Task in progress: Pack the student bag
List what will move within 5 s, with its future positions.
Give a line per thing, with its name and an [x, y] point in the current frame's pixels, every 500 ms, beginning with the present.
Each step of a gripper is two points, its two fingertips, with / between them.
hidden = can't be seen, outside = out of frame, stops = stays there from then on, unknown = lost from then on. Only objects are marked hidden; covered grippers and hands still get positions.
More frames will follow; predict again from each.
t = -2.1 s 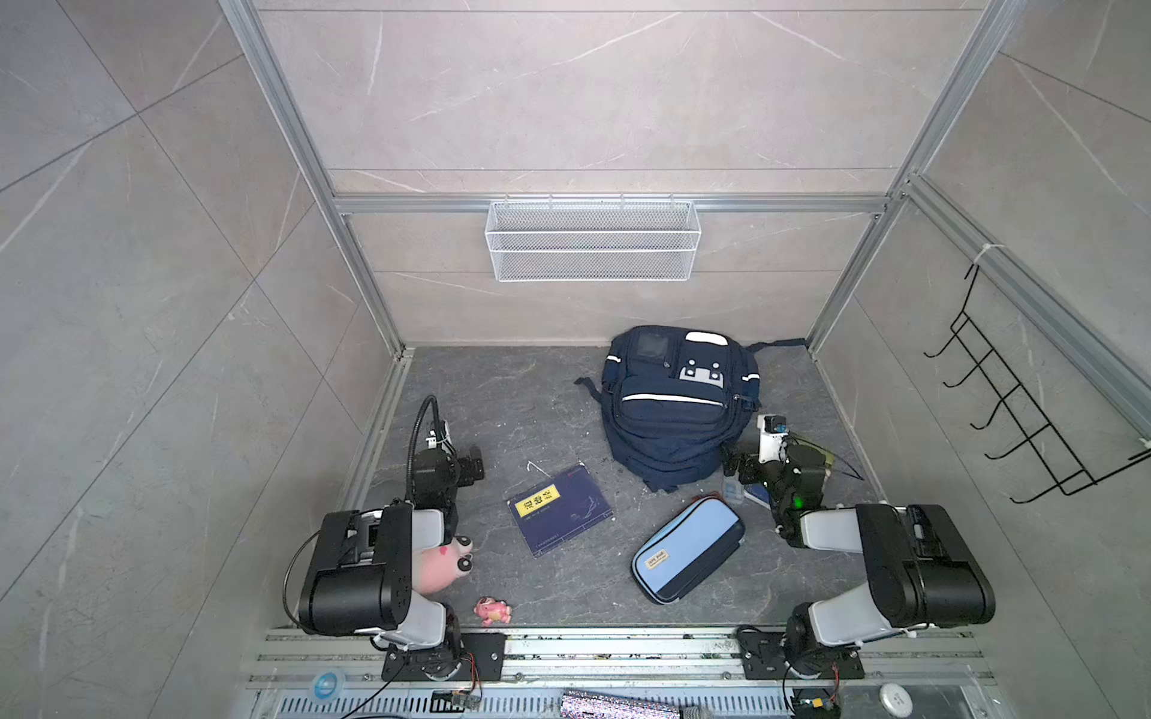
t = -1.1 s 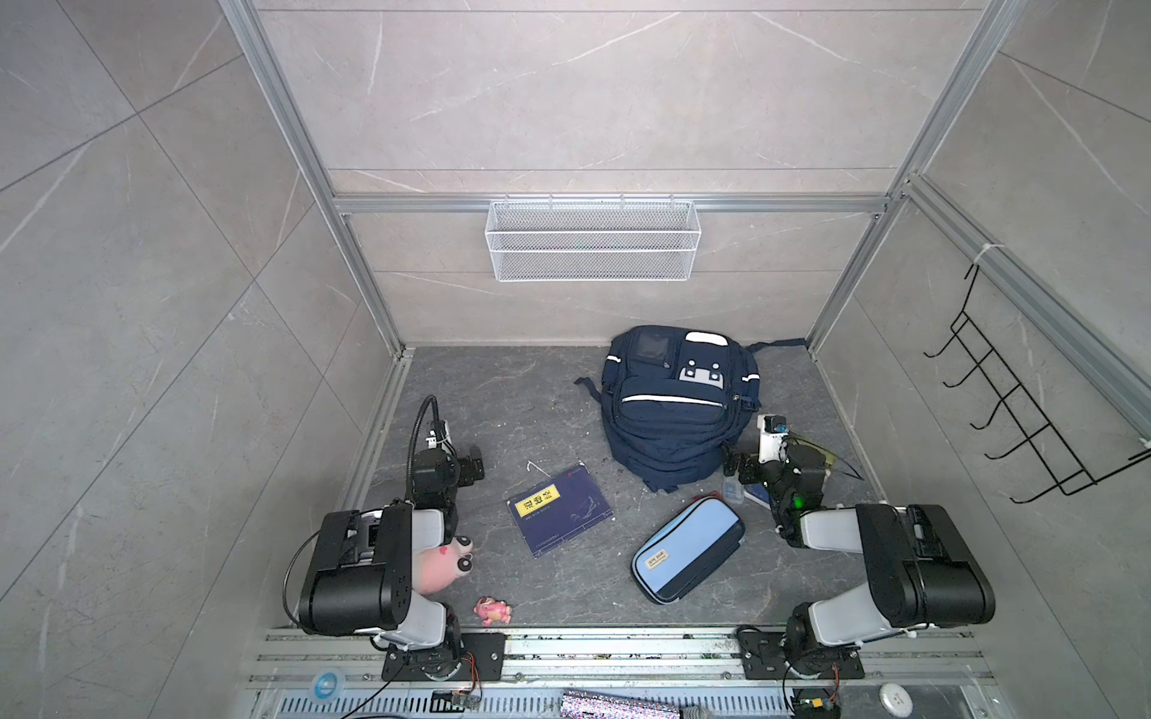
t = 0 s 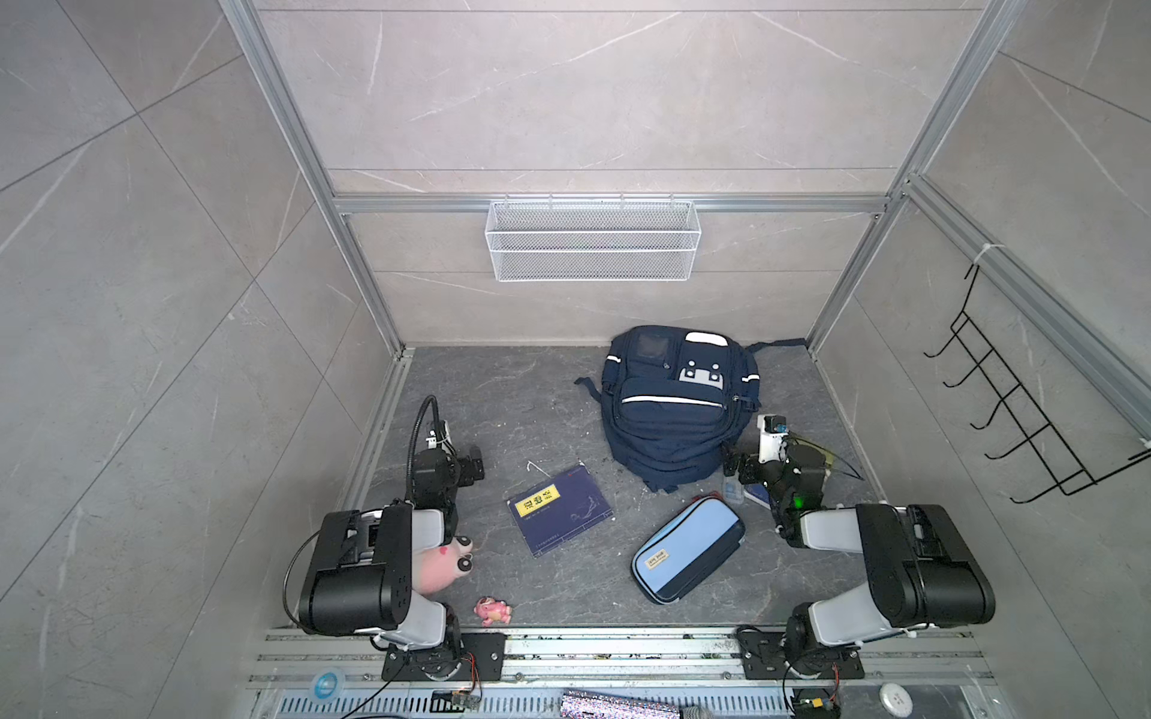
navy backpack: [678, 404] [678, 404] [678, 404] [678, 404] [678, 404] [678, 404] [678, 404] [668, 406] [629, 416] stops
left gripper: [482, 473]/[478, 457] [479, 468]/[475, 448] [491, 452]/[483, 432] [558, 454]/[553, 434] [634, 440]/[631, 420] [655, 420]/[655, 406] [654, 409]/[656, 399] [634, 429]/[640, 421] [613, 445]/[620, 436] [649, 449]/[660, 429] [679, 464]/[692, 447]
right gripper: [725, 471]/[727, 455] [725, 456]/[727, 435] [715, 439]/[718, 414] [715, 440]/[719, 414] [726, 435]/[731, 412] [730, 426]/[736, 406] [731, 418]/[737, 402] [709, 414]/[714, 402] [682, 417]/[686, 405] [714, 407]/[719, 388] [726, 409]/[744, 389]

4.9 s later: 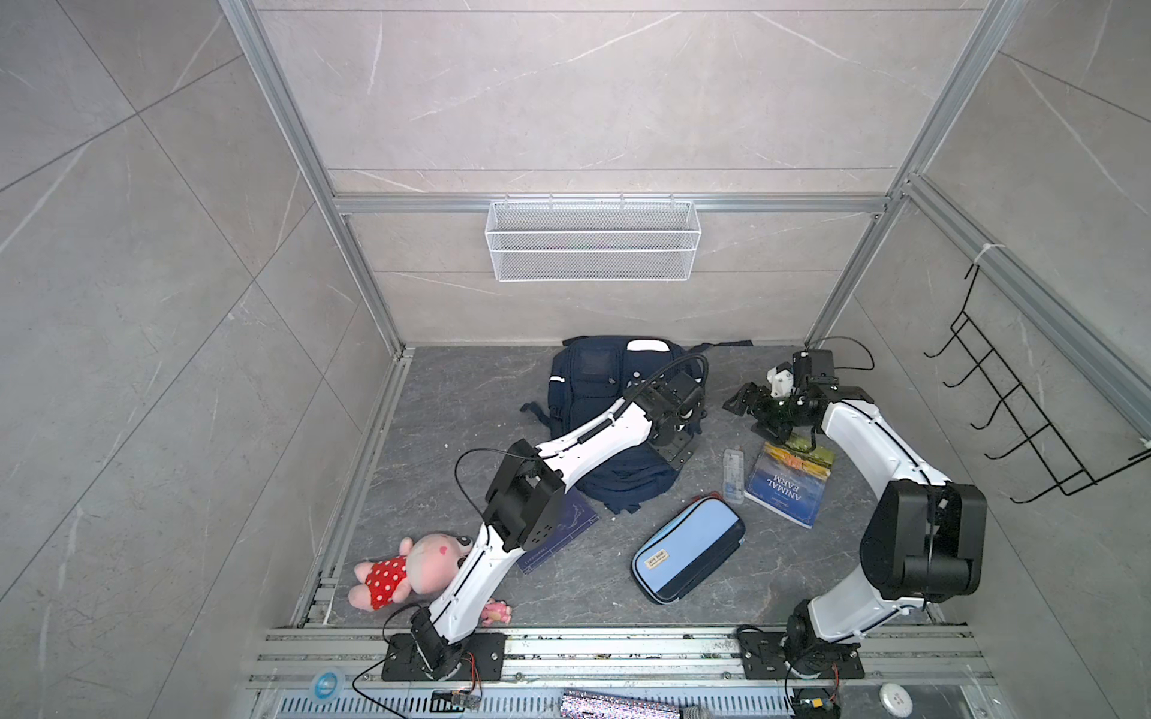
navy backpack: [624, 419] [617, 408] [611, 412] [599, 405] [586, 413] [585, 423] [583, 427] [583, 428] [584, 431] [579, 425] [587, 421]
left gripper: [680, 466]/[692, 448] [674, 460]/[689, 446] [660, 431]/[671, 424] [615, 402]/[623, 394] [592, 398]/[600, 391] stops
right gripper: [725, 408]/[743, 388] [730, 413]/[748, 392] [727, 419]/[745, 399] [718, 426]/[705, 406] [693, 423]/[674, 408] [673, 414]/[663, 401] [661, 410]/[655, 400] [662, 415]/[656, 408] [660, 430]/[656, 422] [647, 447]/[643, 438] [651, 443]/[647, 434]

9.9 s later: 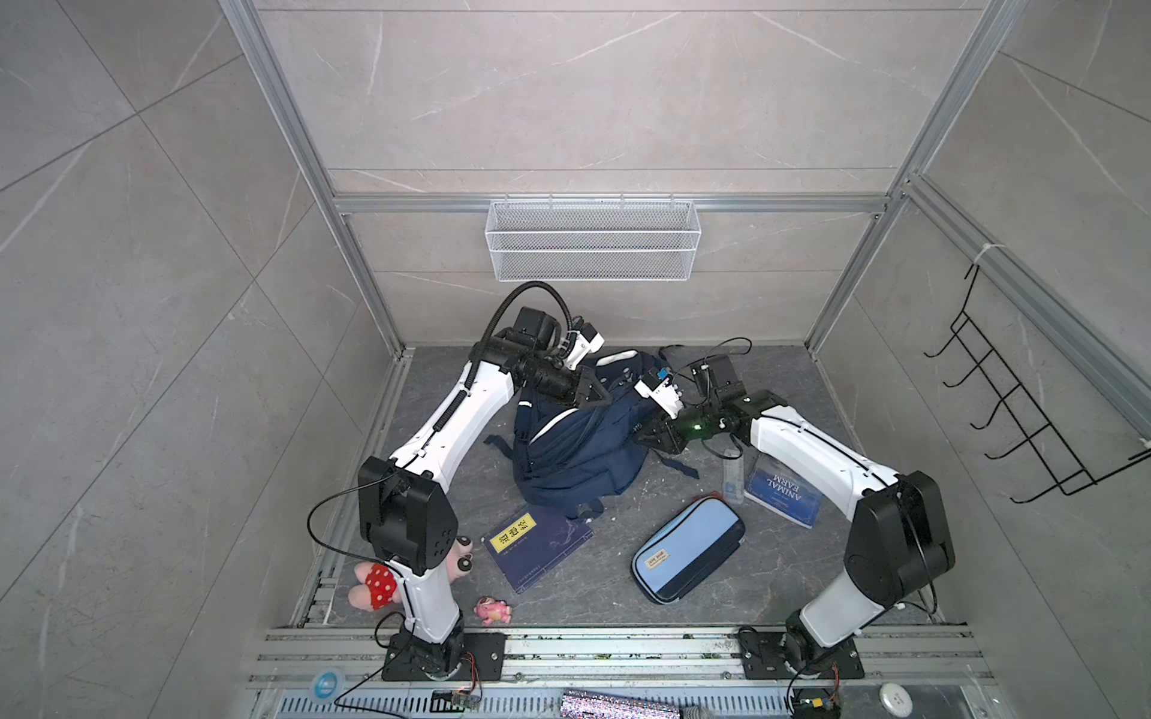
navy backpack: [588, 430] [590, 426] [592, 422] [601, 419] [601, 414] [602, 409] [605, 404] [608, 399] [610, 399] [595, 406] [587, 404]
left gripper: [602, 404]/[610, 397] [604, 395]/[611, 388] [628, 399]/[633, 392] [624, 385]/[629, 377] [636, 432]/[645, 420] [634, 437]/[644, 424] [623, 412]/[631, 403] [611, 388]/[619, 381] [615, 388]/[622, 381] [606, 383]/[613, 376] [602, 435]/[615, 421]
right gripper: [637, 439]/[635, 430] [640, 439]/[638, 430] [631, 457]/[628, 448] [660, 457]/[656, 448] [668, 450]/[664, 441] [665, 447]/[661, 438] [654, 445]/[651, 436] [644, 444]/[640, 435] [655, 448]/[651, 439] [680, 424]/[676, 413] [676, 420]/[673, 410]

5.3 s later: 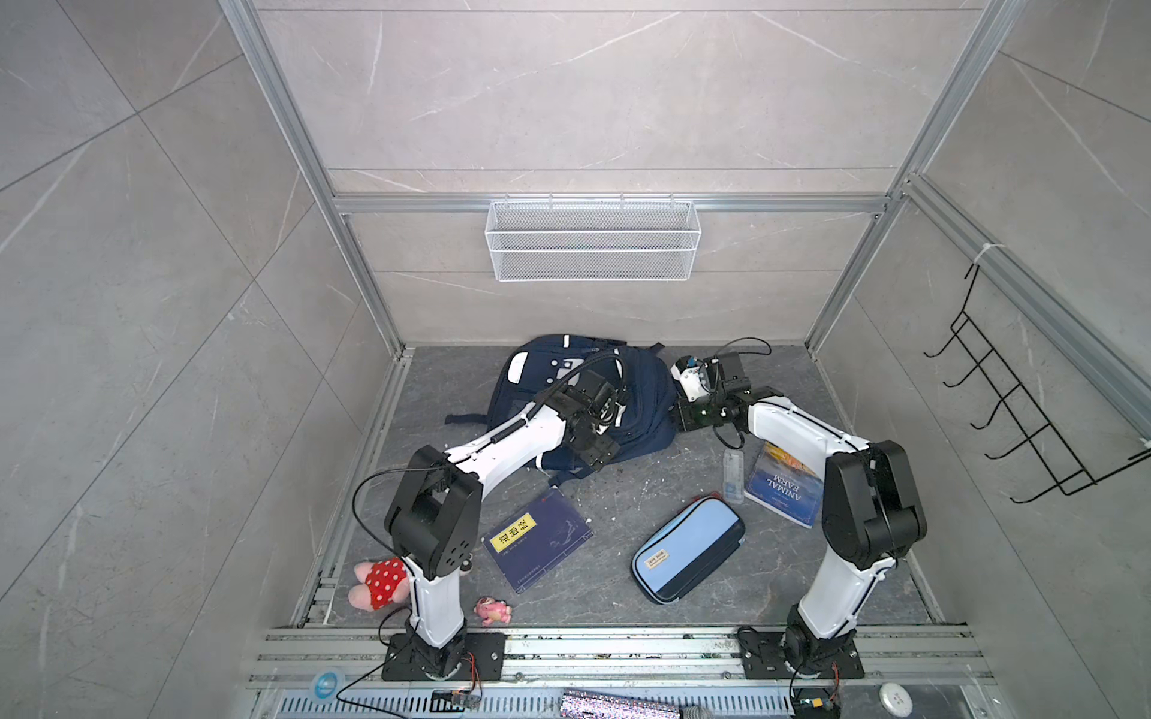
Animal Farm book: [789, 475] [789, 475] [789, 475] [789, 475] [789, 475] [789, 475] [789, 475] [789, 475] [789, 475] [777, 470] [751, 461]
left gripper: [599, 466]/[617, 448] [590, 454]/[603, 442] [574, 427]/[582, 419] [568, 406]/[575, 398] [576, 397]/[583, 390] [577, 404]/[584, 397] [593, 419]/[601, 410] [645, 439]/[654, 427] [699, 444]/[704, 432] [718, 452]/[723, 443] [716, 459]/[723, 450]
right gripper: [674, 417]/[671, 408] [675, 414]/[672, 405] [678, 411]/[675, 402] [652, 419]/[649, 410] [625, 430]/[621, 421] [671, 426]/[660, 410] [748, 436]/[739, 418] [805, 465]/[800, 450] [823, 478]/[815, 464] [806, 473]/[800, 457] [777, 466]/[773, 451]

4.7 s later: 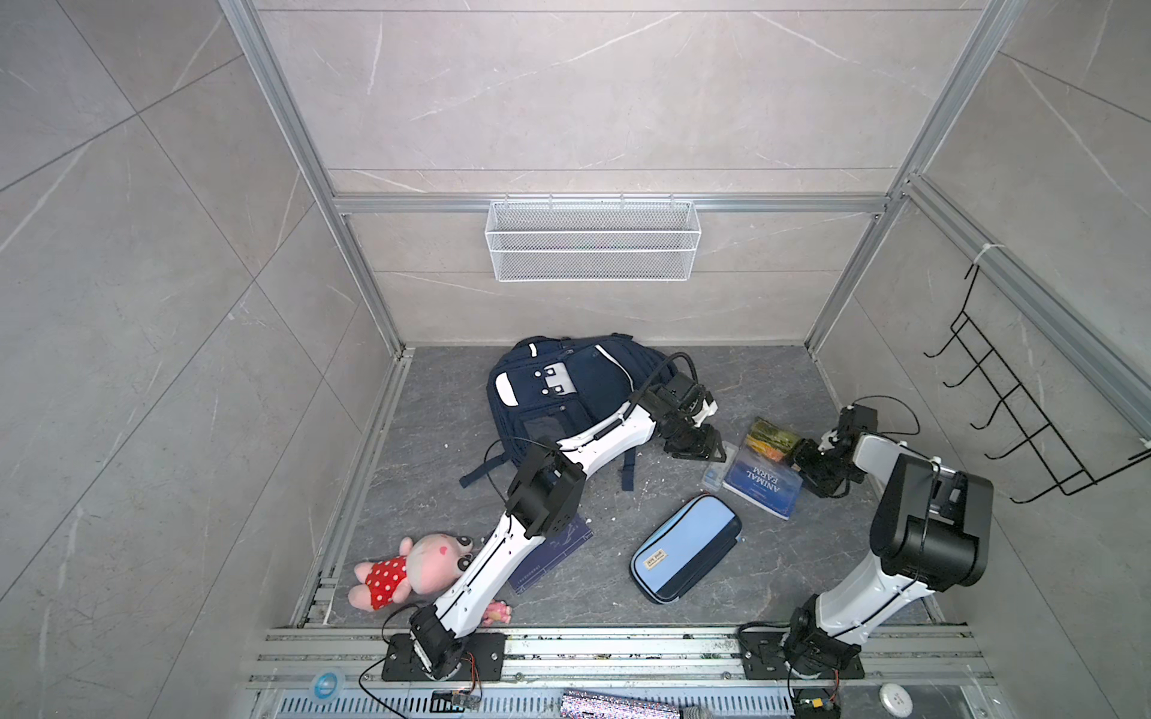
Animal Farm book: [768, 467] [739, 457] [736, 455] [737, 446] [730, 427] [674, 398] [617, 436] [603, 464] [602, 471] [605, 467] [607, 434]
small clear plastic case: [719, 466] hidden hidden hidden hidden [683, 442] [683, 442] hidden hidden hidden [683, 442]
left gripper: [719, 460]/[725, 451] [714, 458]/[721, 449] [702, 463]/[709, 453] [699, 464]/[706, 453] [688, 457]/[693, 444] [626, 391]/[639, 374] [582, 402]/[603, 386] [584, 416]/[602, 407] [576, 430]/[597, 421] [575, 429]/[594, 421] [567, 403]/[583, 393]
right gripper: [795, 469]/[791, 453] [764, 464]/[761, 449] [759, 462]/[756, 448] [751, 471]/[745, 461] [740, 460]/[733, 452] [698, 436]/[691, 427] [656, 465]/[648, 460] [644, 487]/[637, 482] [647, 492]/[640, 486] [647, 480]/[640, 474] [693, 442]/[675, 423]

